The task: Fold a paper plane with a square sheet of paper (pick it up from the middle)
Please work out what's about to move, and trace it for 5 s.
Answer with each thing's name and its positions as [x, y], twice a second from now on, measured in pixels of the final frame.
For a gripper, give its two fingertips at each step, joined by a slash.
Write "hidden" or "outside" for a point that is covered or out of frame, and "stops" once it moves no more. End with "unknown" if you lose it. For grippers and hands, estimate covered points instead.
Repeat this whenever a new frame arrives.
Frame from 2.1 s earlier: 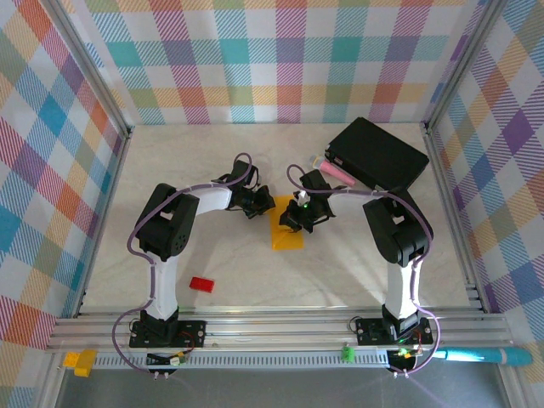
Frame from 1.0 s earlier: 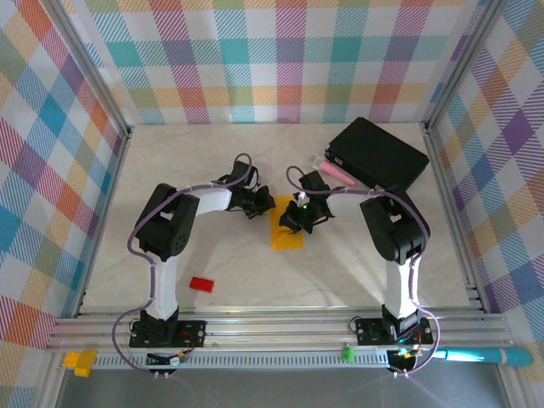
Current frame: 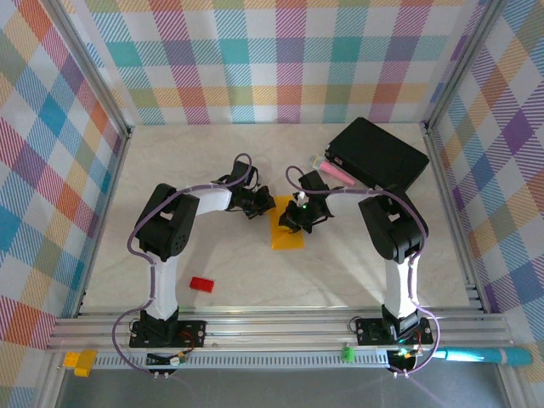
robot's left gripper: [274, 208]/[274, 208] [268, 204]/[268, 204] [263, 208]/[263, 208] [278, 216]/[278, 216] [277, 219]/[277, 219] [274, 225]/[274, 225] [274, 225]/[274, 225] [274, 225]/[274, 225] [274, 225]/[274, 225] [276, 222]/[276, 222] [282, 234]/[282, 234]

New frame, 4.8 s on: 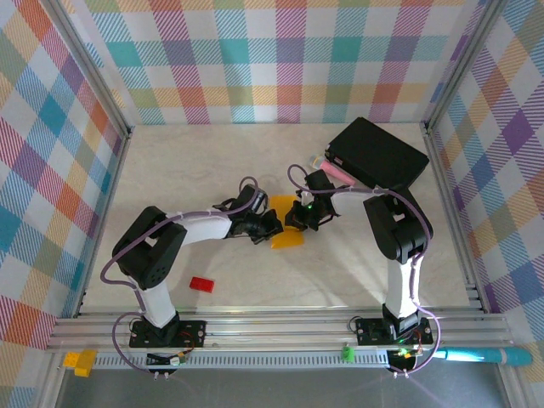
robot's left gripper: [282, 231]/[282, 231] [282, 237]/[282, 237] [282, 238]/[282, 238] [277, 246]/[277, 246] [268, 246]/[268, 246] [279, 239]/[279, 239] [276, 241]/[276, 241] [276, 241]/[276, 241] [275, 242]/[275, 242] [276, 234]/[279, 232] [277, 225]/[281, 223]
robot's right gripper: [285, 228]/[285, 228] [285, 228]/[285, 228] [285, 228]/[285, 228] [285, 228]/[285, 228] [285, 228]/[285, 228] [284, 226]/[284, 226] [284, 222]/[284, 222] [279, 229]/[279, 229] [291, 221]/[291, 221] [303, 206]/[307, 209] [301, 217]/[309, 223]

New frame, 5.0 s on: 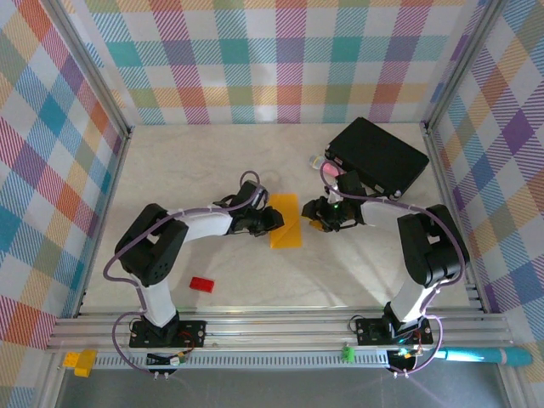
orange folded paper: [284, 220] [284, 219] [285, 218] [285, 218] [285, 218] [284, 218] [284, 193] [273, 184] stops
robot's left gripper: [277, 225]/[281, 223] [271, 225]/[275, 223] [272, 223]/[275, 222] [272, 223]/[274, 222] [272, 223]/[274, 222] [269, 223]/[272, 220] [234, 210]/[247, 197] [253, 203]/[261, 187] [264, 196]/[268, 186] [266, 194]/[268, 189] [267, 193]/[268, 190]
robot's right gripper: [301, 217]/[309, 223] [291, 219]/[299, 225] [289, 218]/[295, 223] [288, 219]/[292, 223] [284, 224]/[287, 227] [284, 224]/[285, 224] [285, 196]/[285, 196] [276, 188]/[276, 188] [274, 189]/[274, 189] stops

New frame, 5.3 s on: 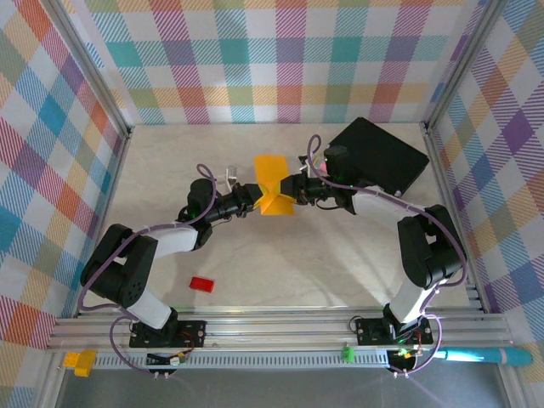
orange folded paper: [275, 185] [265, 187] [250, 190] [247, 201] [267, 213] [272, 216] [271, 216] [273, 217] [277, 220] stops
robot's left gripper: [266, 191]/[267, 190] [262, 193]/[263, 193] [241, 190]/[242, 190] [240, 198]/[241, 199] [266, 215]/[273, 217] [257, 206]/[275, 205] [215, 219]/[240, 208] [219, 215]/[243, 204] [231, 217]/[252, 204] [245, 229]/[265, 216] [254, 237]/[269, 226]
robot's right gripper: [274, 191]/[277, 194] [292, 180]/[302, 188] [304, 184]/[316, 193] [319, 186]/[332, 196] [328, 188]/[342, 199] [322, 194]/[332, 201] [271, 218]/[277, 219] [272, 226]/[277, 227] [278, 225]/[286, 224] [282, 219]/[288, 221] [283, 227]/[288, 229]

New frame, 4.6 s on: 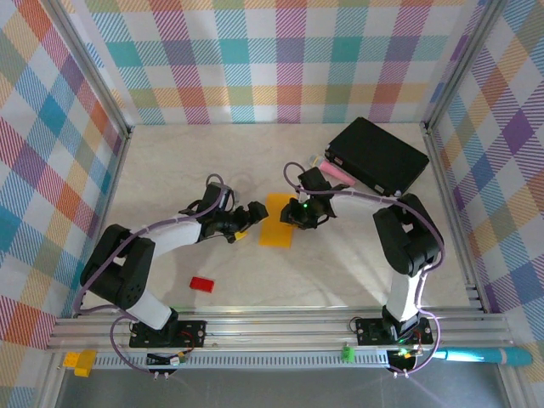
robot's left gripper: [247, 231]/[267, 217] [255, 238]/[269, 228] [261, 238]/[269, 232] [267, 230]/[273, 225] [269, 220]/[272, 217] [269, 218]/[269, 218] [266, 219]/[266, 219] stops
robot's right gripper: [281, 222]/[287, 224] [284, 227]/[288, 229] [284, 227]/[289, 229] [284, 227]/[289, 229] [285, 227]/[289, 229] [285, 227]/[289, 229] [285, 214]/[299, 217] [289, 205]/[307, 203] [273, 223]/[286, 210] [267, 240]/[276, 222] [271, 233]/[278, 218]

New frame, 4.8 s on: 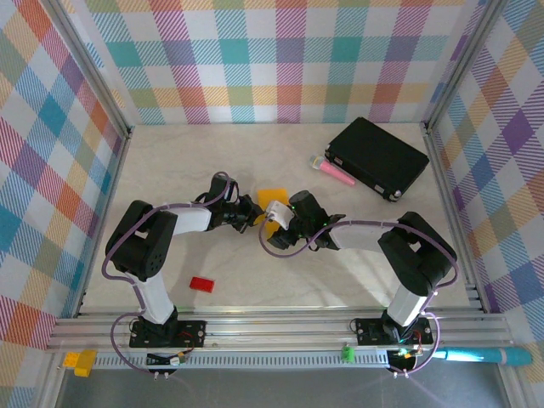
orange folded paper: [275, 213] [275, 214] [274, 215] [273, 220] [274, 224] stops
robot's left gripper: [265, 216]/[265, 216] [265, 216]/[265, 216] [260, 217]/[263, 214] [263, 202]/[266, 198] [269, 215]/[269, 215] stops
robot's right gripper: [269, 236]/[278, 219] [272, 233]/[277, 223] [273, 232]/[273, 232] [271, 242]/[271, 242] [270, 242]/[270, 242] [275, 233]/[275, 233] [278, 234]/[278, 234] stops

